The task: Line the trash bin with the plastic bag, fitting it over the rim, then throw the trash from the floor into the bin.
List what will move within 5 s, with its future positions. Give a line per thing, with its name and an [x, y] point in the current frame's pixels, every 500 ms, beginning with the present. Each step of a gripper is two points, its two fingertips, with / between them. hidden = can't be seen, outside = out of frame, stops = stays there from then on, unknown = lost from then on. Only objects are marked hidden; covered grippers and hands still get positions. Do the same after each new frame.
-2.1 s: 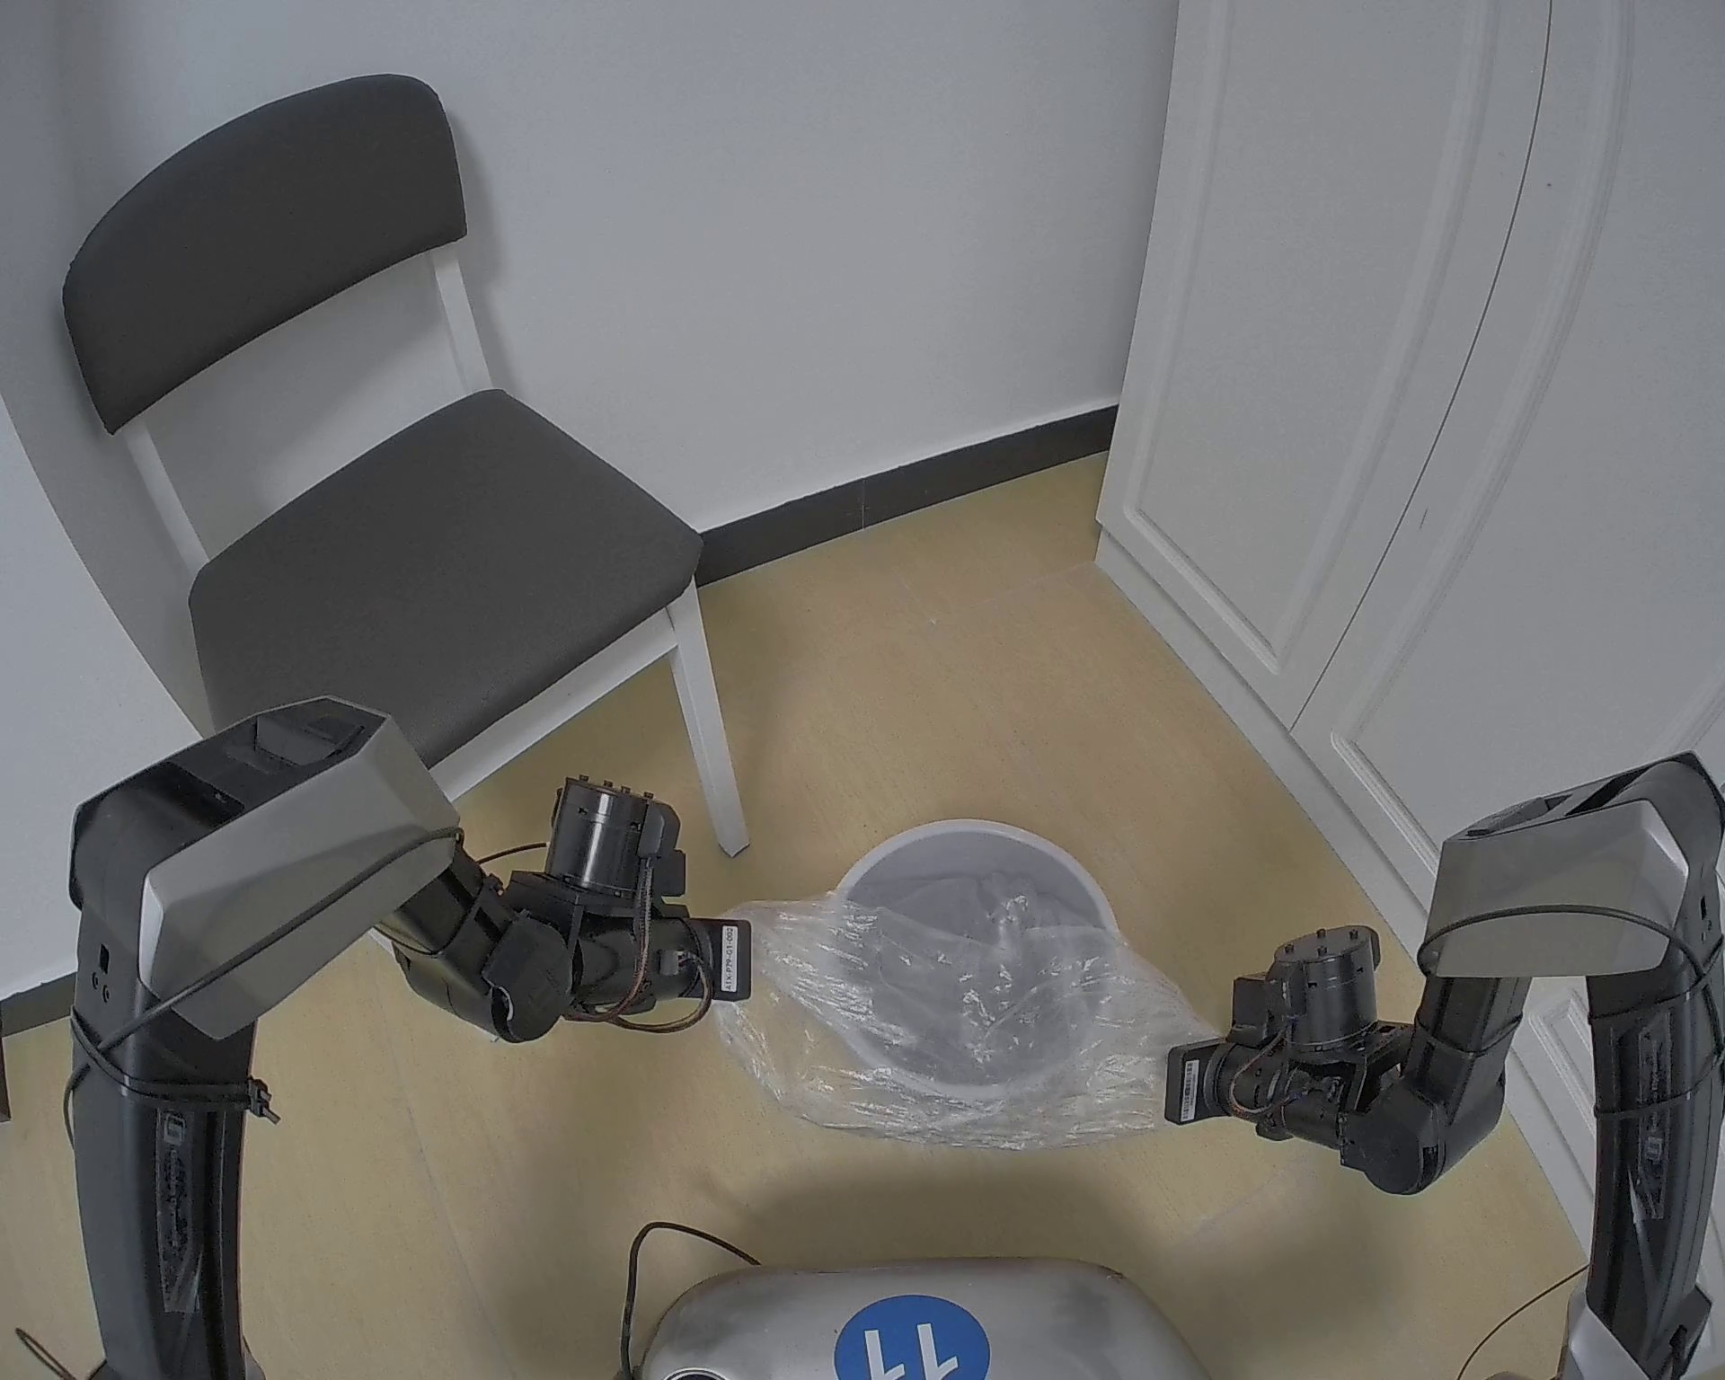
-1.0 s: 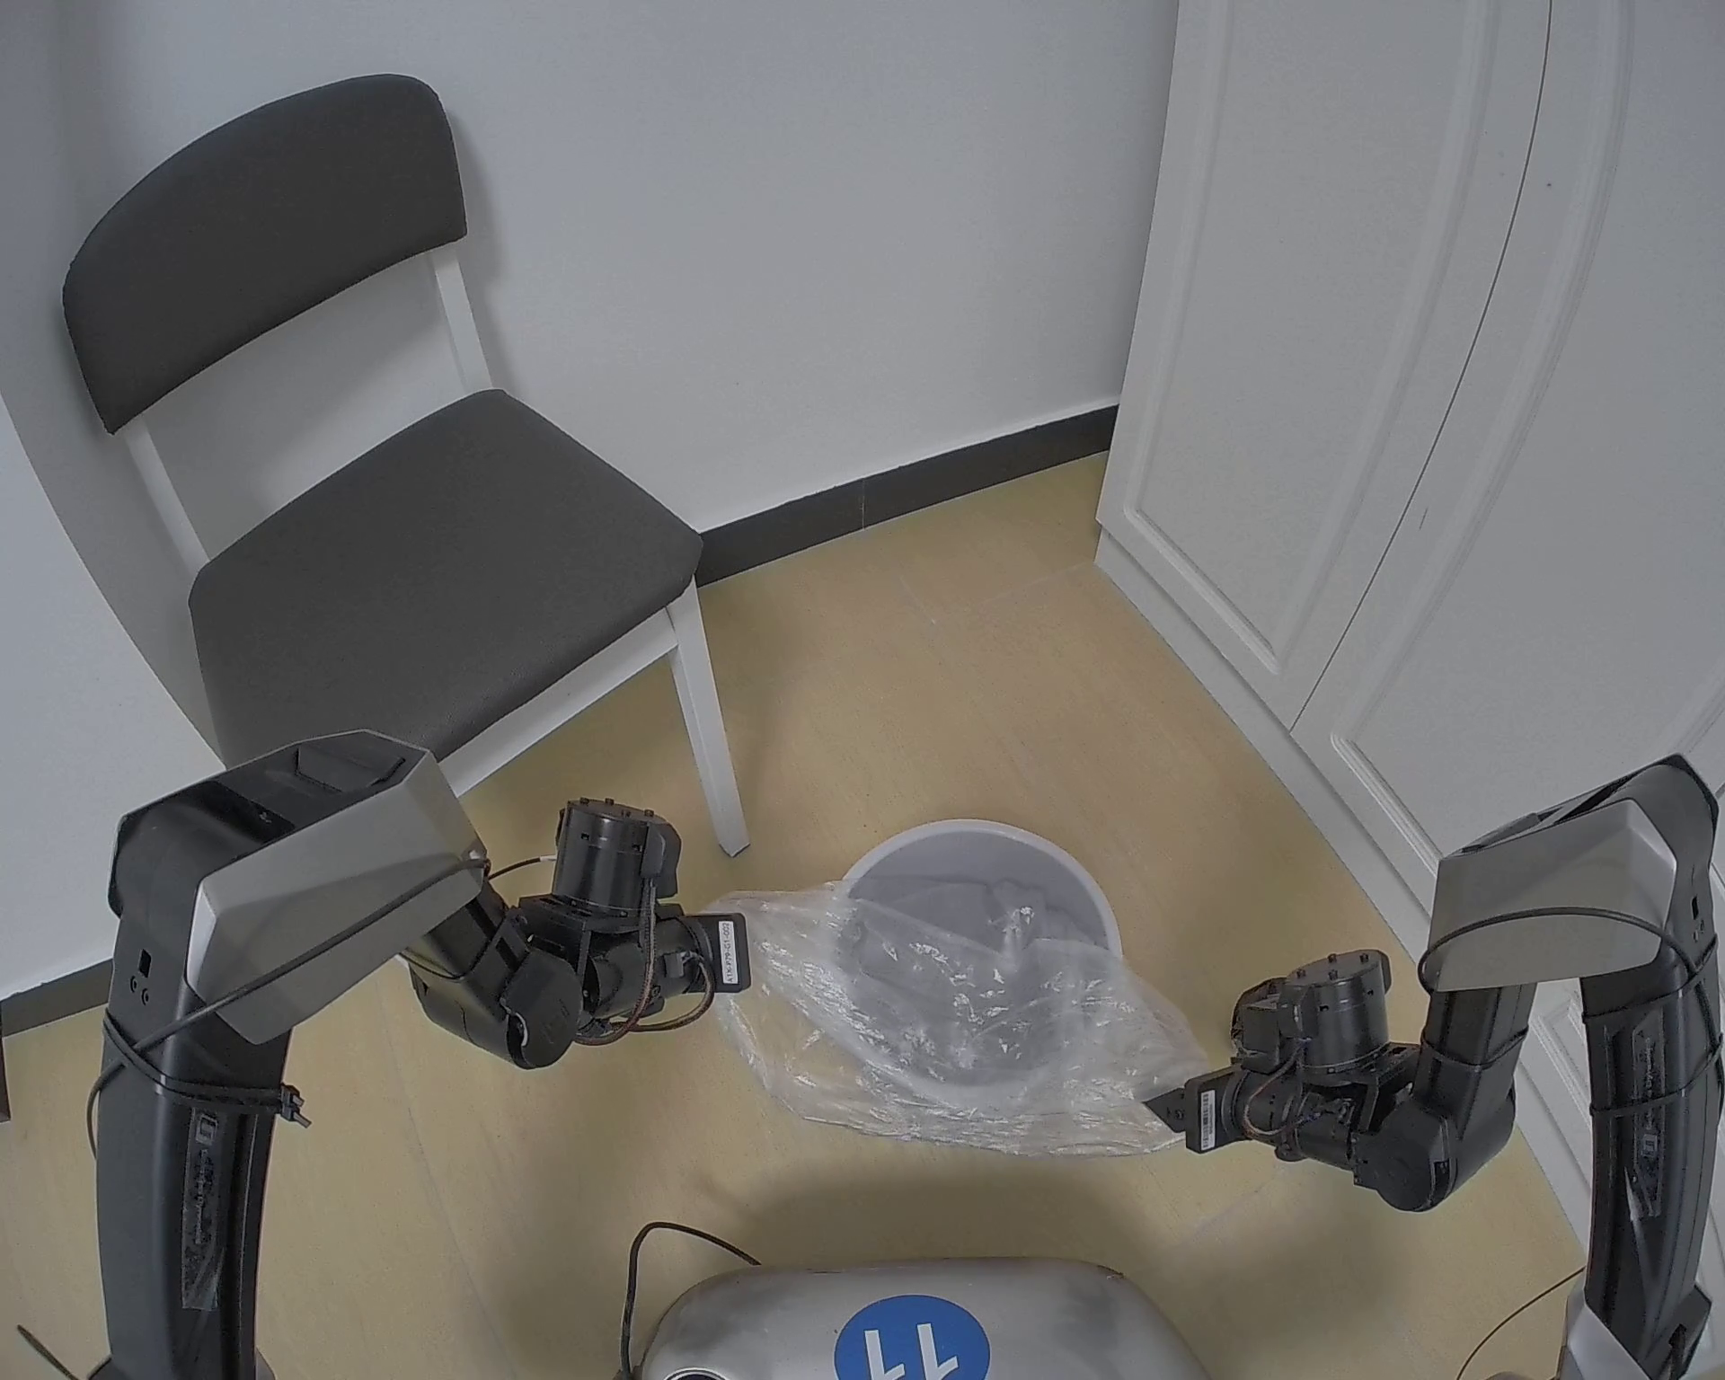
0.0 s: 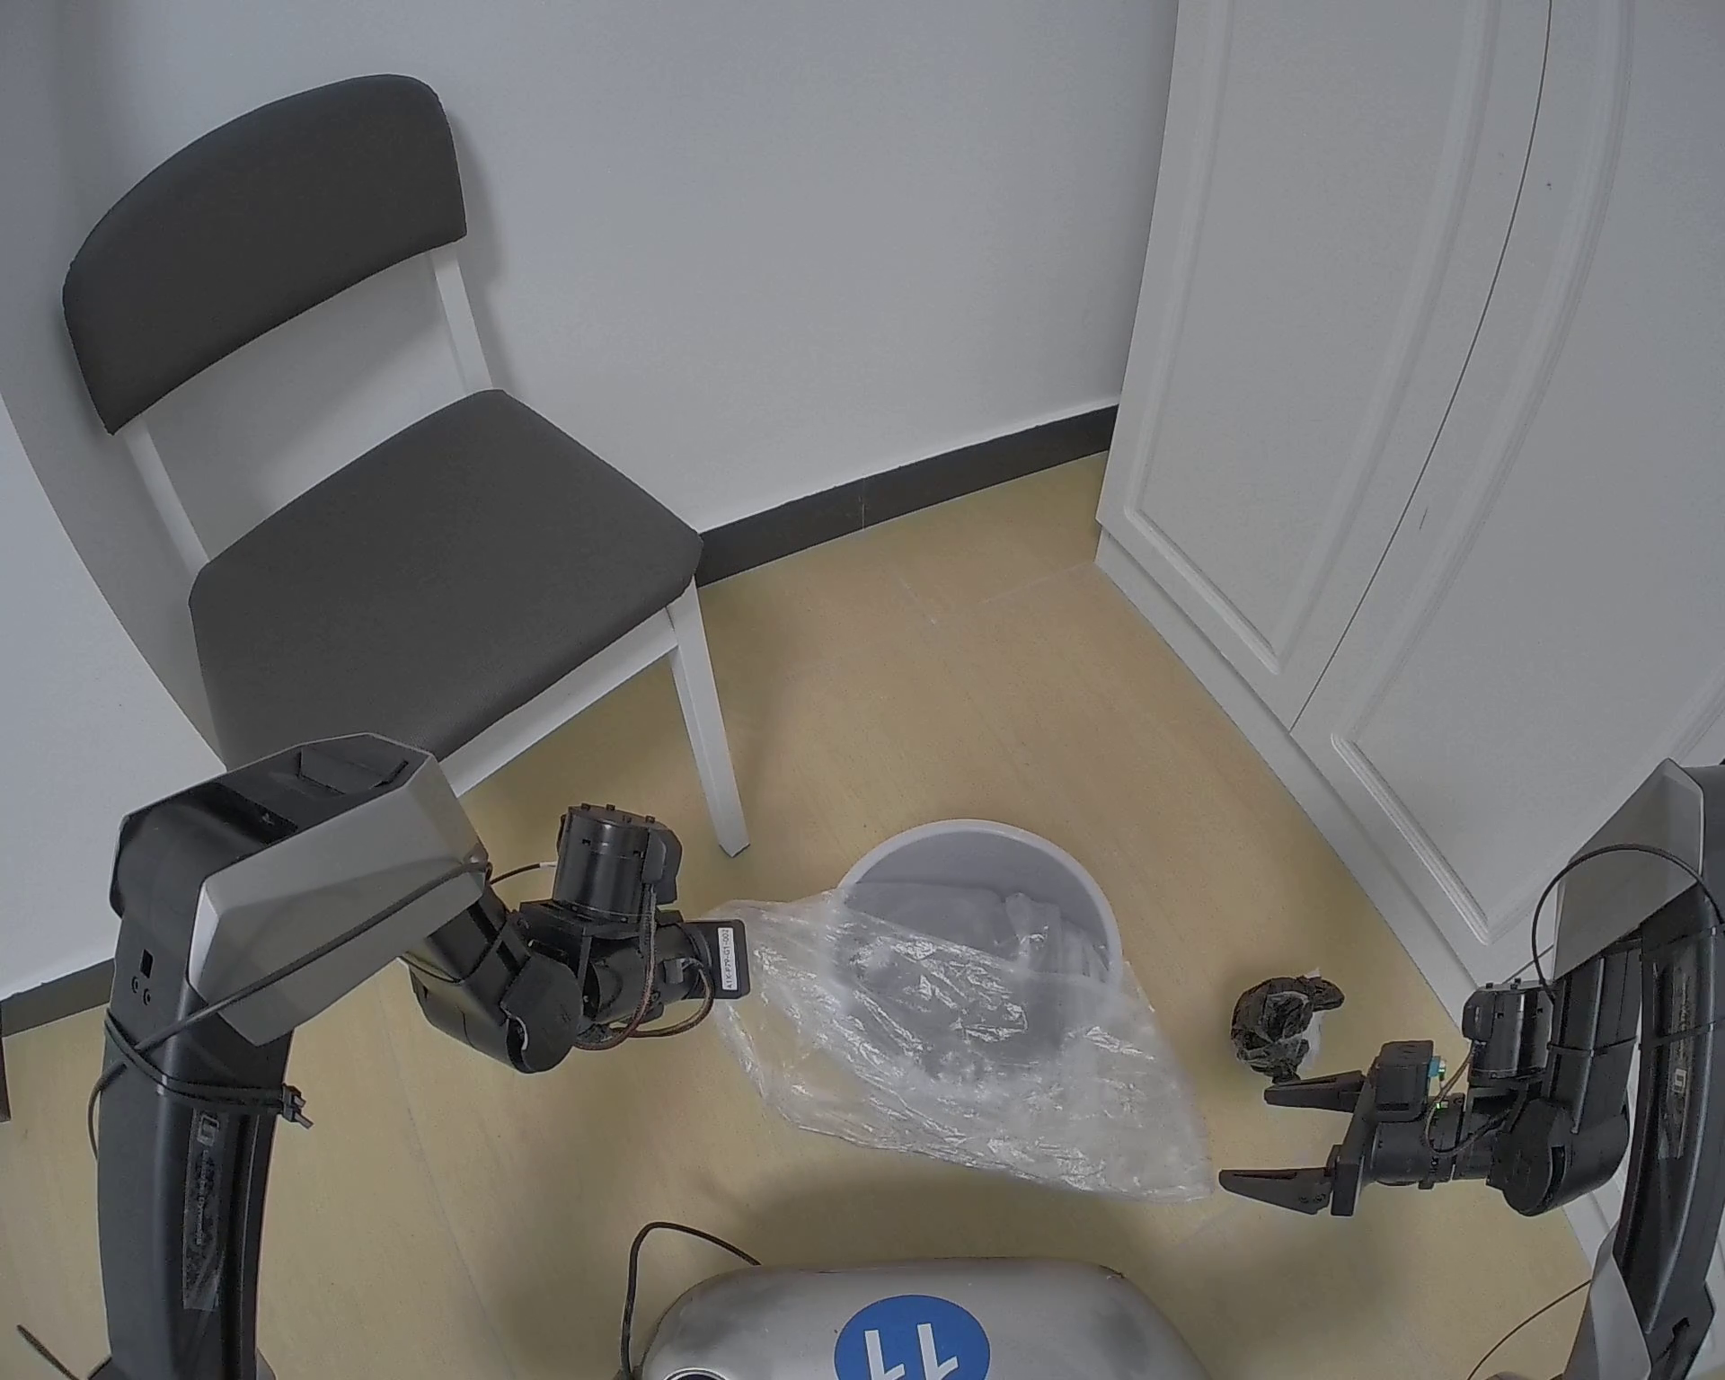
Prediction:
clear plastic bag: [970, 1043] [967, 1041] [961, 1040] [956, 1037] [952, 1033] [949, 1025] [953, 1001] [965, 975] [978, 951] stops
robot's left gripper: [721, 944]/[728, 944] [724, 941]/[731, 940] [727, 926]/[733, 926] [729, 921]/[736, 920] [676, 926]/[786, 916] [675, 927]/[785, 917] [671, 927]/[780, 917] [669, 902]/[778, 890] [667, 907]/[774, 895] [669, 890]/[775, 872] [702, 886]/[810, 863]
robot's right gripper: [1227, 1182]/[1269, 1103] [1218, 1169]/[1280, 1094] [1124, 1045]/[1230, 980] [927, 1100]/[1034, 994] [870, 1153]/[960, 1043] [918, 1081]/[979, 1016] [973, 959]/[978, 954] [1030, 840]/[1035, 836] [1082, 775]/[1087, 772] [1043, 794]/[1125, 757] [1007, 824]/[1128, 773]

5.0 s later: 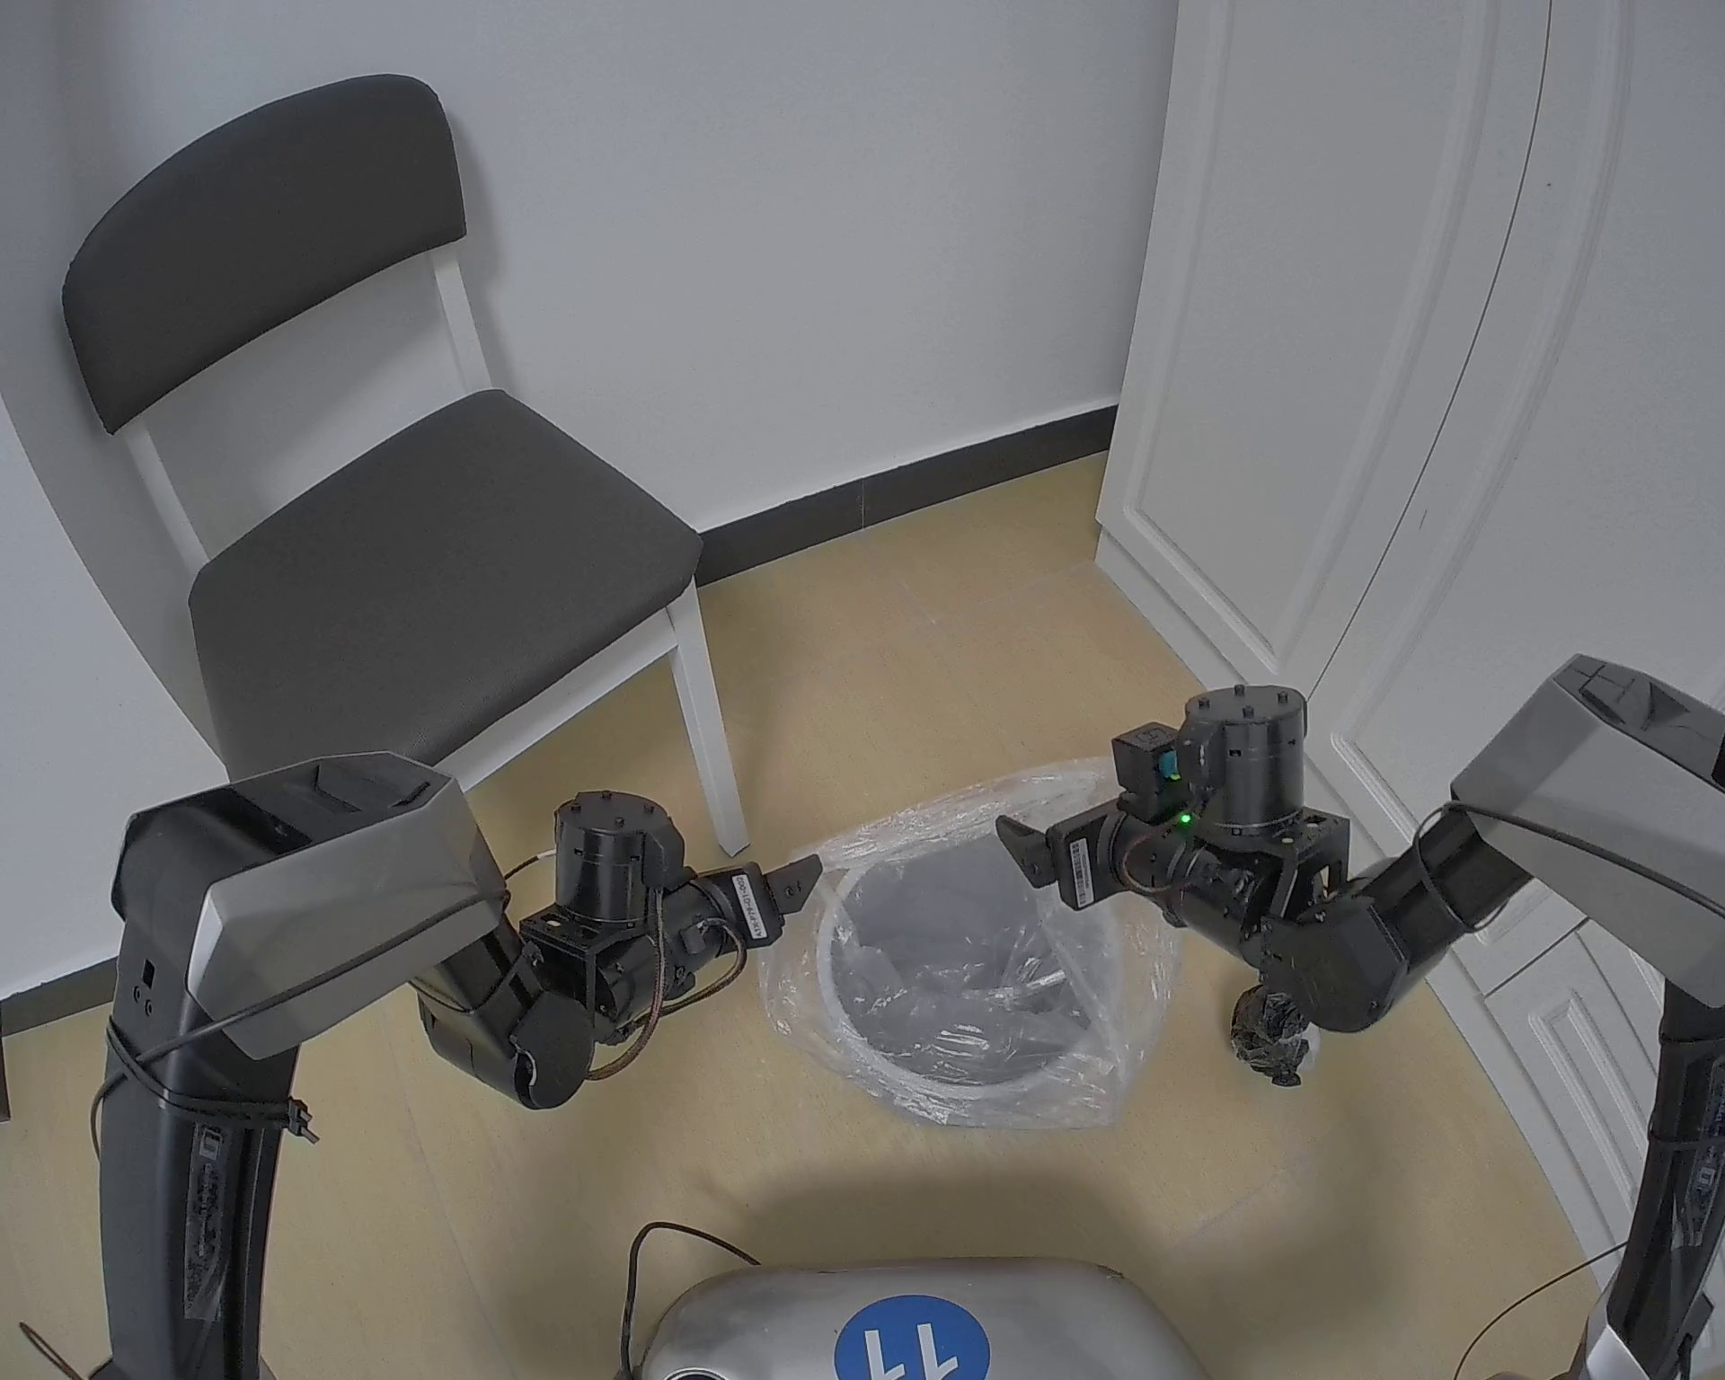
robot's left gripper: [702, 886]/[810, 863] [706, 892]/[816, 874] [703, 901]/[812, 886] [702, 905]/[811, 890] [703, 904]/[812, 889] [721, 899]/[835, 897] [762, 956]/[878, 986] [789, 878]/[908, 899] [784, 812]/[900, 825] [782, 803]/[897, 815] [795, 803]/[906, 813]
robot's right gripper: [1007, 824]/[1128, 773] [1018, 931]/[1148, 915] [1133, 984]/[1252, 966] [1170, 987]/[1279, 974] [1172, 991]/[1277, 981] [1149, 983]/[1264, 958] [1144, 939]/[1256, 925] [1134, 894]/[1241, 897] [1131, 870]/[1234, 879] [1145, 877]/[1243, 889] [1137, 884]/[1231, 898]

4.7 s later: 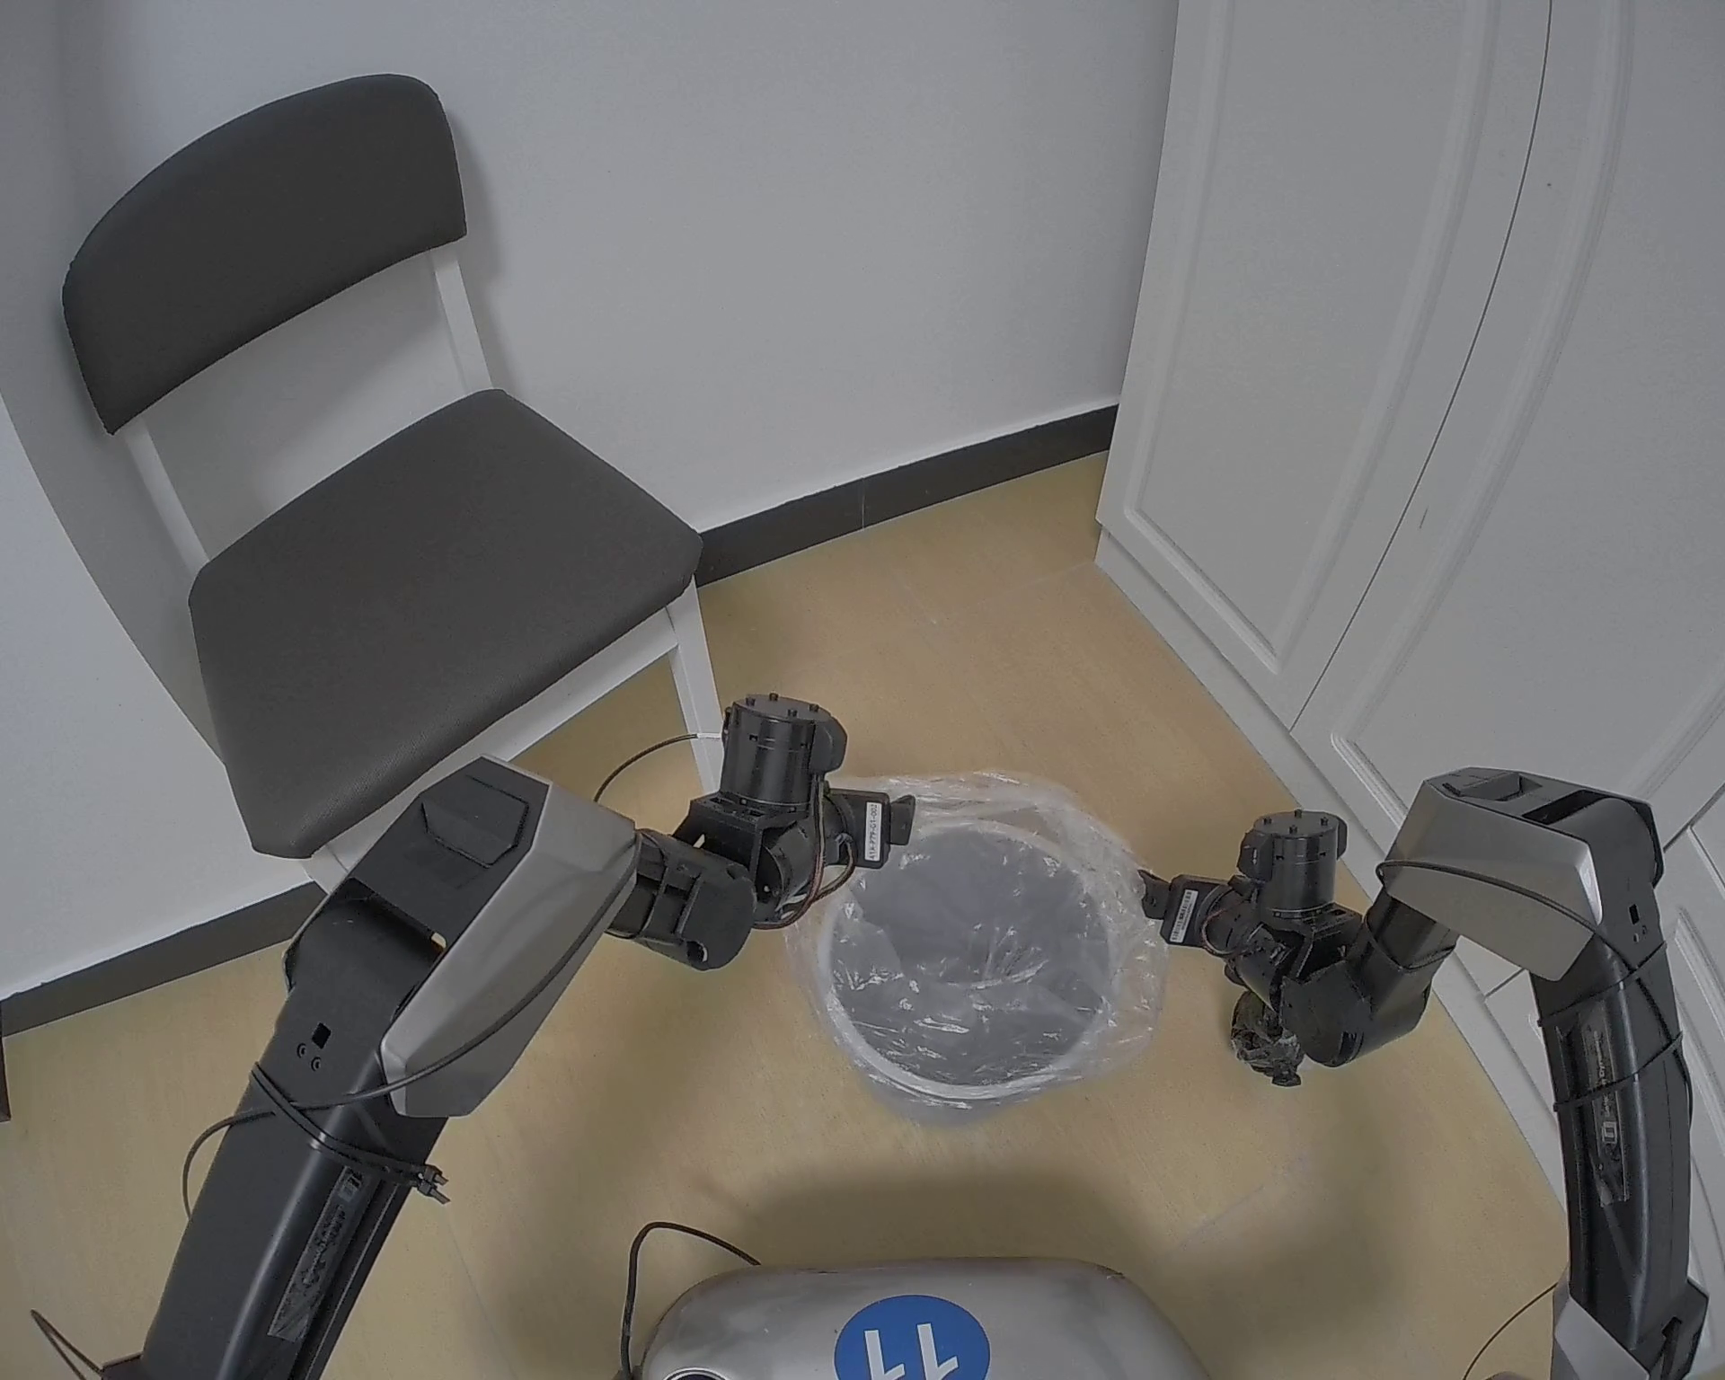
clear plastic bag: [973, 941] [970, 952] [969, 960] [965, 962] [967, 962] [964, 962] stops
robot's left gripper: [790, 791]/[904, 802] [780, 815]/[889, 825] [757, 814]/[865, 822] [736, 814]/[844, 816] [733, 824]/[848, 824] [685, 840]/[799, 839] [682, 843]/[794, 842] [692, 857]/[804, 858] [693, 884]/[805, 888] [691, 884]/[805, 887] [700, 912]/[819, 919]
robot's right gripper: [1145, 876]/[1241, 889] [1133, 879]/[1227, 895] [1129, 894]/[1223, 907] [1130, 895]/[1226, 908] [1158, 856]/[1260, 866] [1160, 934]/[1262, 915] [1134, 929]/[1228, 931] [1120, 891]/[1209, 914] [1108, 889]/[1196, 913] [1081, 907]/[1169, 927] [1081, 919]/[1168, 941]

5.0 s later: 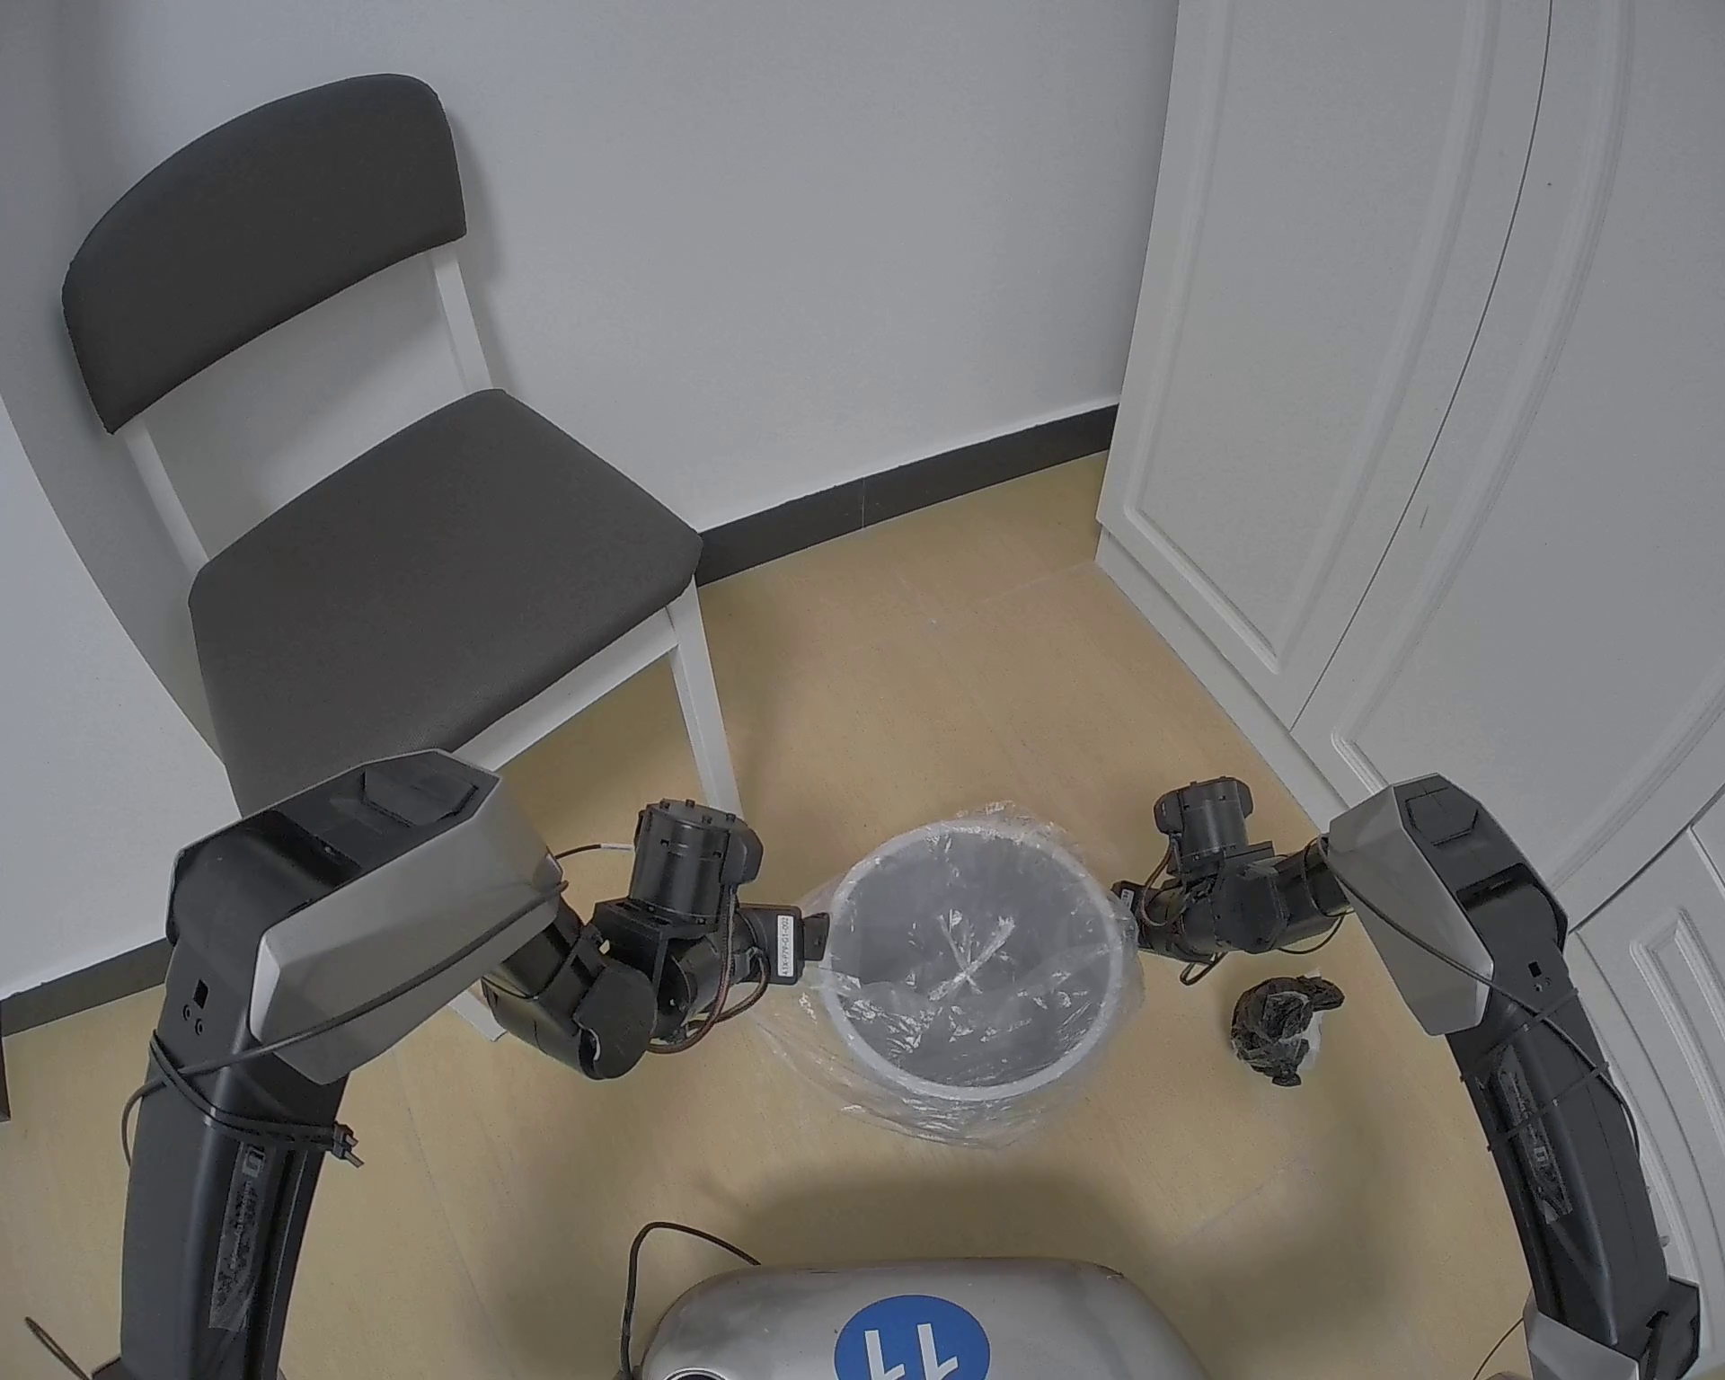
clear plastic bag: [957, 973] [939, 977] [922, 981] [926, 985] [930, 989] stops
round gray trash bin: [970, 968] [947, 970] [924, 973] [933, 976] [941, 979] stops
robot's left gripper: [700, 912]/[819, 919] [696, 950]/[814, 960] [672, 958]/[786, 965] [693, 936]/[809, 939] [688, 907]/[807, 905] [641, 939]/[754, 943] [664, 915]/[773, 922] [688, 905]/[793, 918] [660, 895]/[768, 904] [651, 837]/[772, 849] [763, 837]/[882, 895]
robot's right gripper: [1081, 919]/[1168, 941] [1086, 919]/[1173, 942] [1086, 919]/[1173, 942] [1088, 918]/[1176, 942] [1089, 917]/[1177, 942] [1097, 903]/[1187, 926] [1123, 855]/[1213, 883] [1139, 803]/[1230, 834] [1123, 808]/[1220, 830] [1148, 831]/[1248, 827] [1205, 800]/[1298, 783]

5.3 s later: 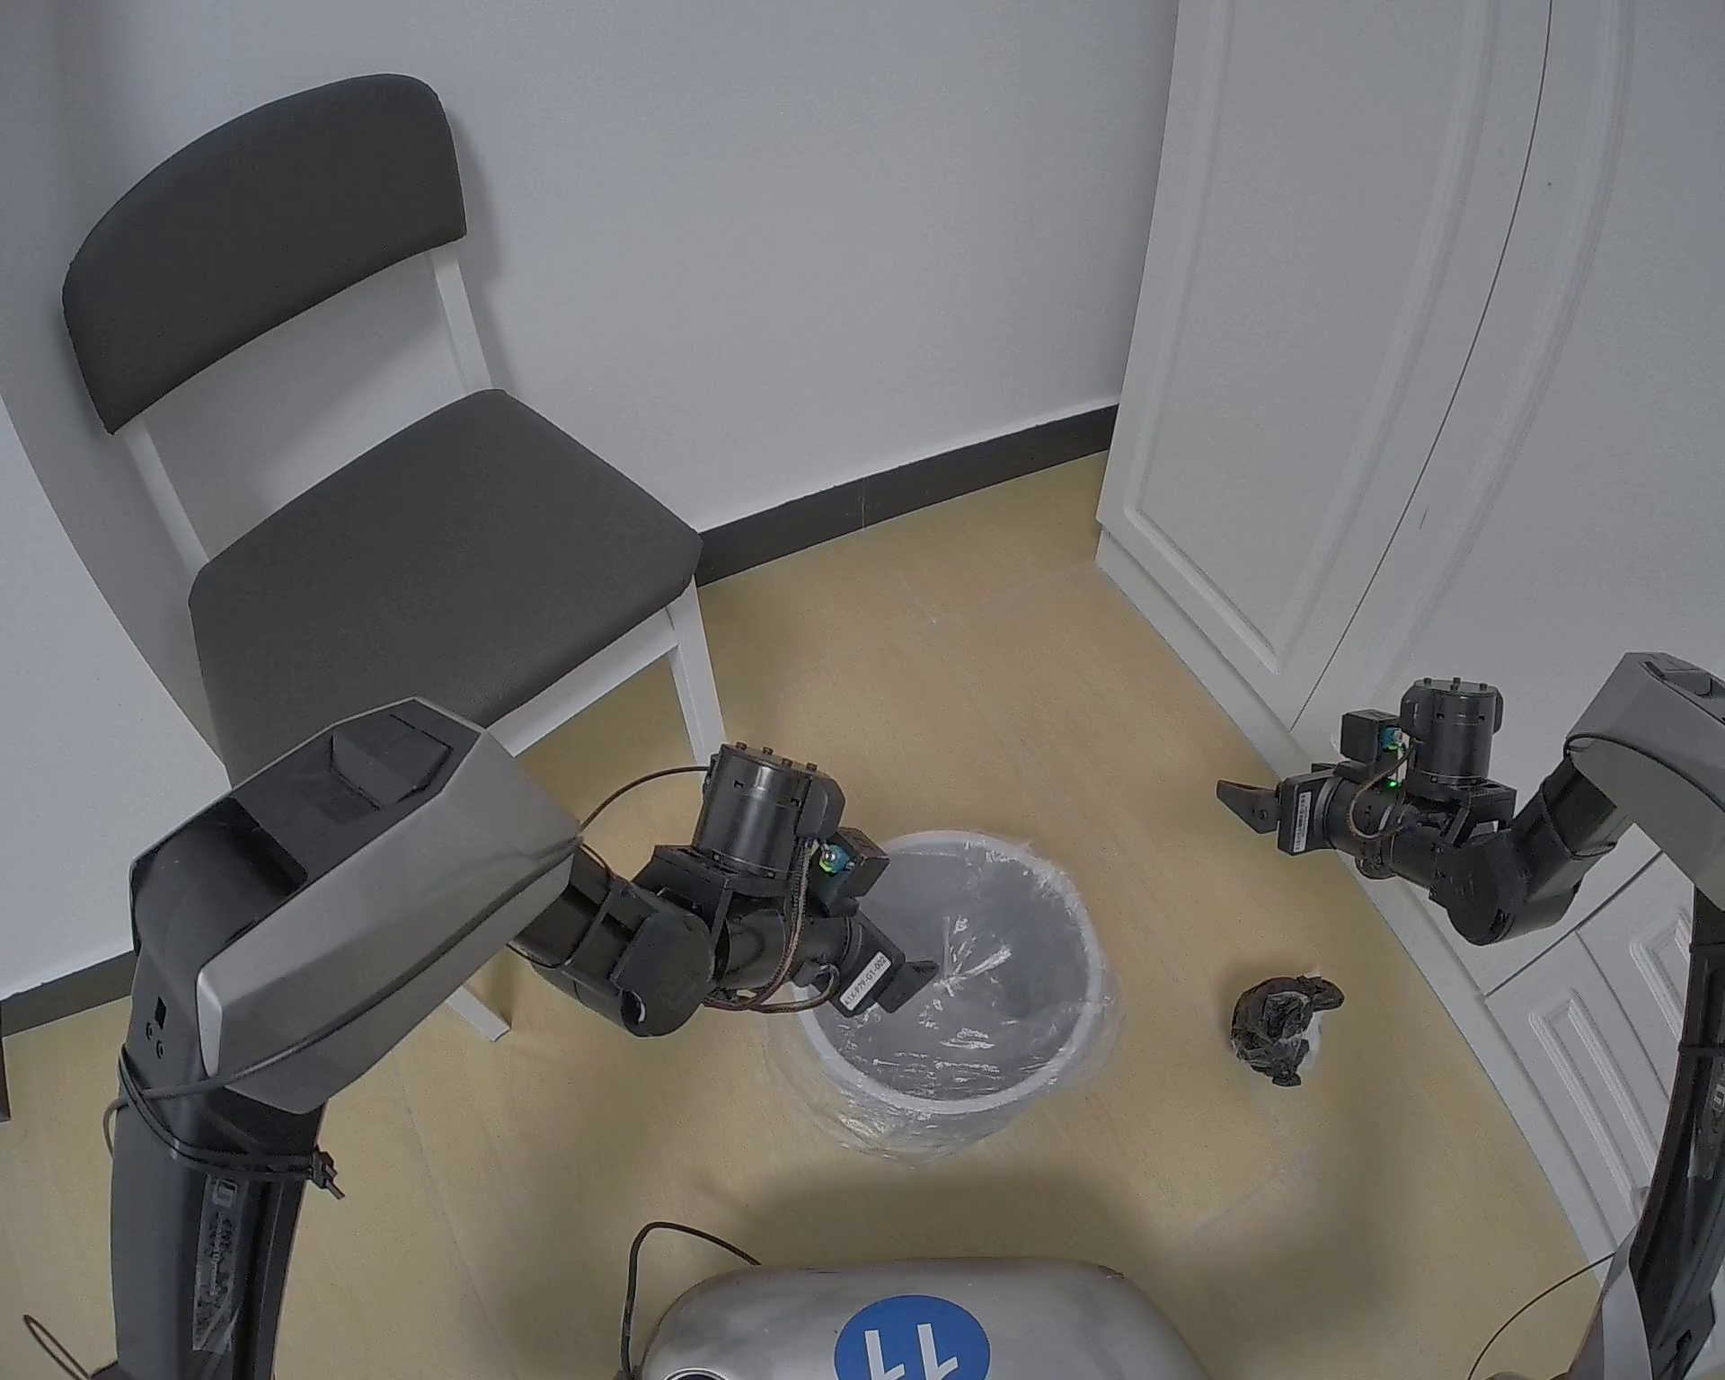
robot's left gripper: [835, 877]/[928, 966] [849, 925]/[924, 1023] [847, 951]/[916, 1042] [871, 985]/[875, 990] [856, 1012]/[860, 1017] [852, 1075]/[856, 1081] [865, 1114]/[871, 1124] [832, 1054]/[905, 1162] [847, 980]/[937, 1078] [847, 874]/[944, 964] [854, 920]/[934, 1021]

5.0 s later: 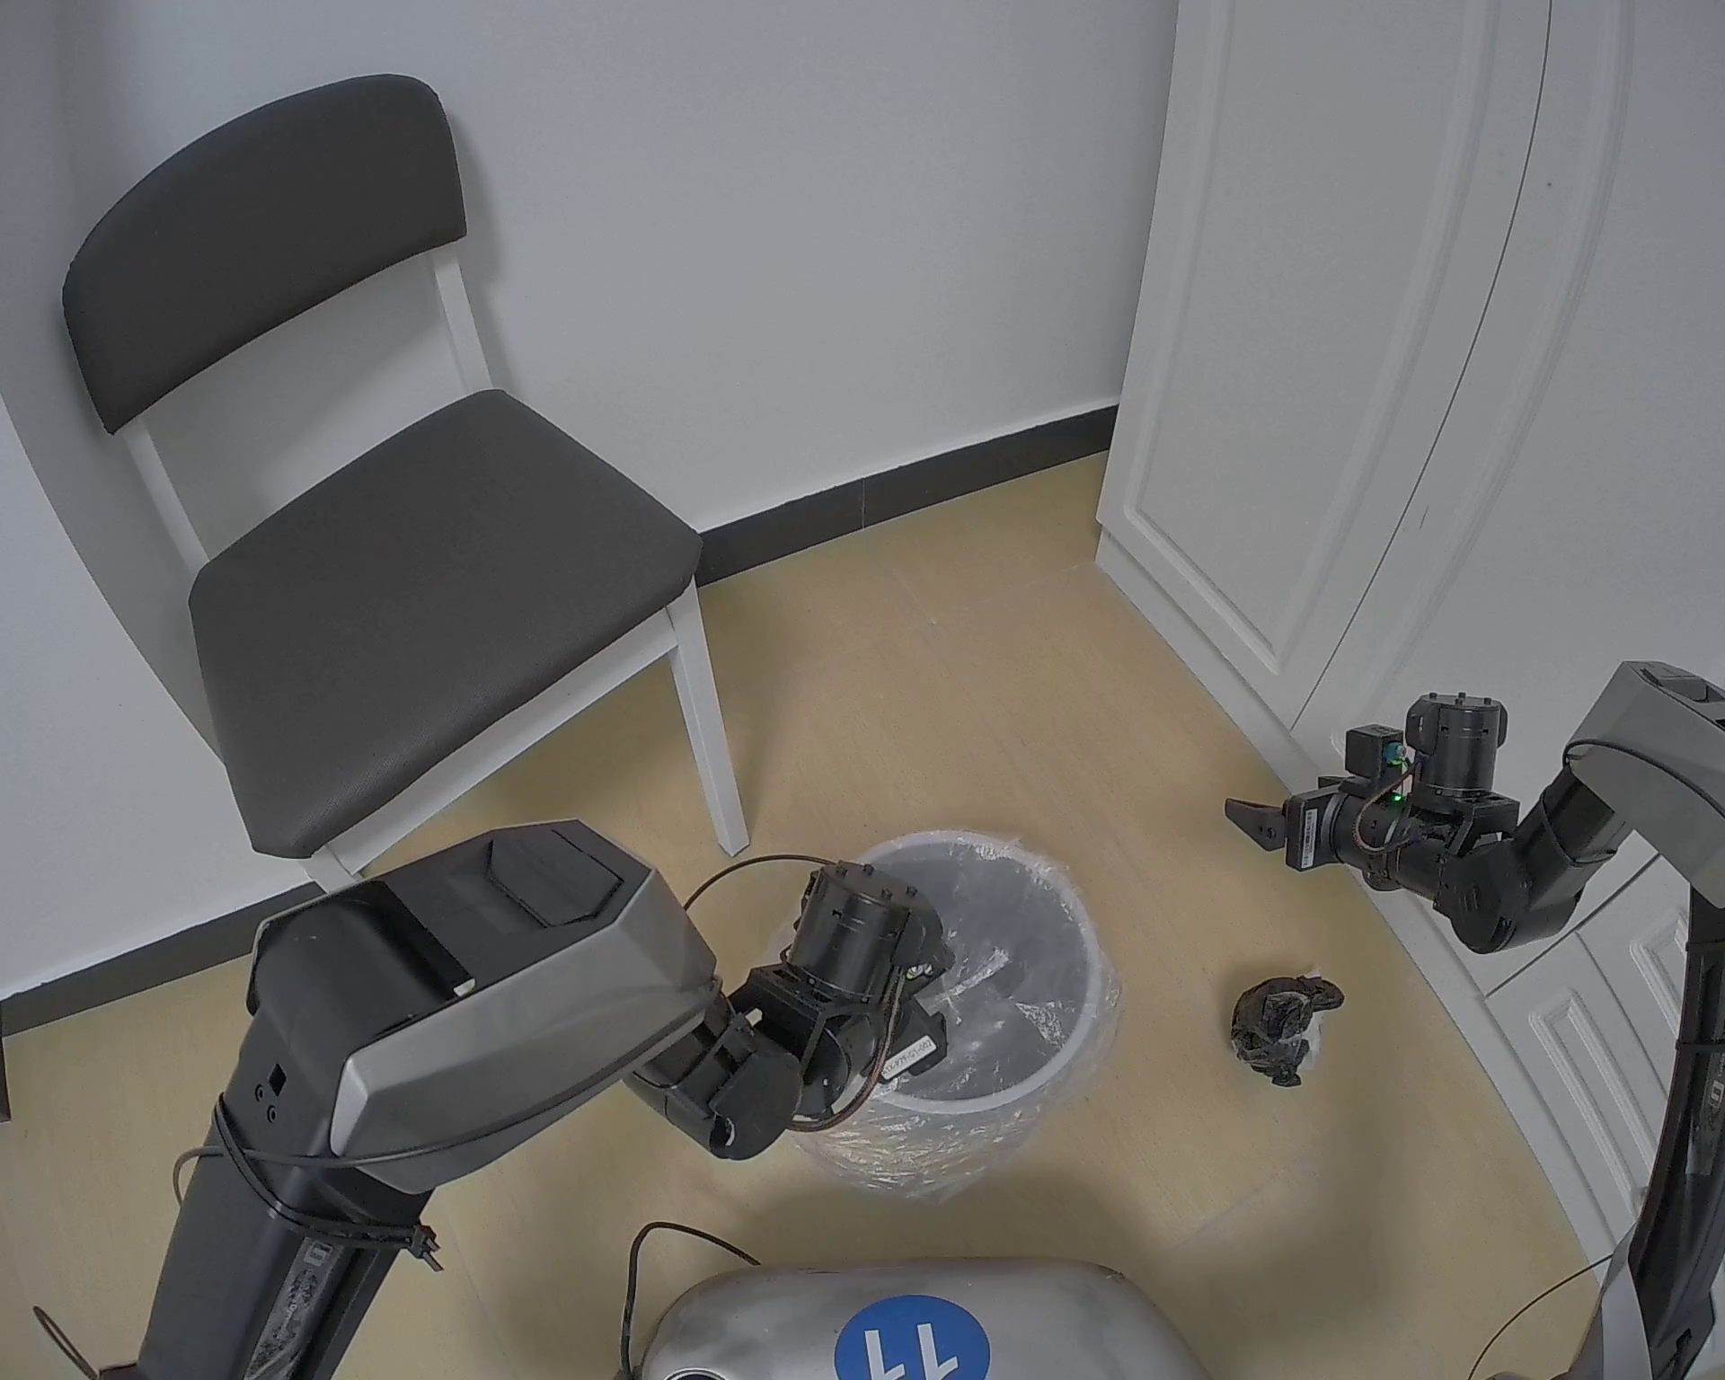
robot's left gripper: [853, 914]/[934, 1014] [878, 1002]/[951, 1116] [903, 904]/[986, 1012] [896, 888]/[968, 986] [900, 928]/[968, 1025] [943, 960]/[1017, 1060] [934, 959]/[1013, 1060] [933, 995]/[1011, 1100] [923, 1022]/[1000, 1124] [914, 1019]/[1003, 1124] [856, 964]/[973, 1067]
robot's right gripper: [1233, 806]/[1320, 785] [1236, 807]/[1324, 785] [1238, 807]/[1326, 784] [1242, 808]/[1329, 783] [1243, 808]/[1330, 784] [1243, 809]/[1330, 785] [1242, 809]/[1330, 785] [1242, 811]/[1330, 787] [1244, 811]/[1331, 787] [1241, 807]/[1329, 781] [1252, 939]/[1349, 907]

